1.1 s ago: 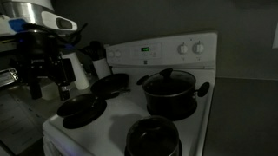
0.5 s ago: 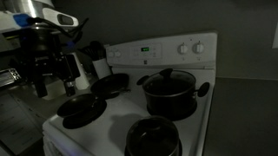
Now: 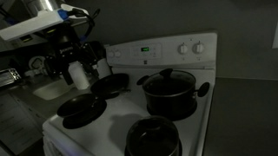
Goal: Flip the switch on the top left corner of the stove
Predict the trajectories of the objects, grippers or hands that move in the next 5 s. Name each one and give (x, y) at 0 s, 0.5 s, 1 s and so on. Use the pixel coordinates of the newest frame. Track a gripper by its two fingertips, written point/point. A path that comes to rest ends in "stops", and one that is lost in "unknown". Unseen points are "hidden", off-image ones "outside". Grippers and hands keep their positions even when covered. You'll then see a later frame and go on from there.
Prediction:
gripper: (96, 78)/(72, 84) (108, 65)/(89, 73) (109, 55)/(93, 62) (110, 55)/(95, 62) (110, 57)/(98, 64) (106, 50)/(94, 56) (103, 47)/(96, 50) (107, 50)/(106, 50) stops

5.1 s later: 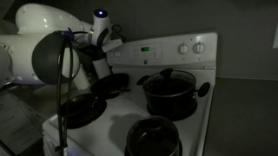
gripper: (108, 50)/(108, 50) (108, 50)/(107, 50) (108, 48)/(108, 48) (109, 47)/(109, 47) (107, 46)/(107, 46) (101, 46)/(101, 46) (95, 49)/(95, 49) (95, 55)/(95, 55) (97, 59)/(96, 59) (98, 61)/(96, 61) (99, 62)/(94, 62)

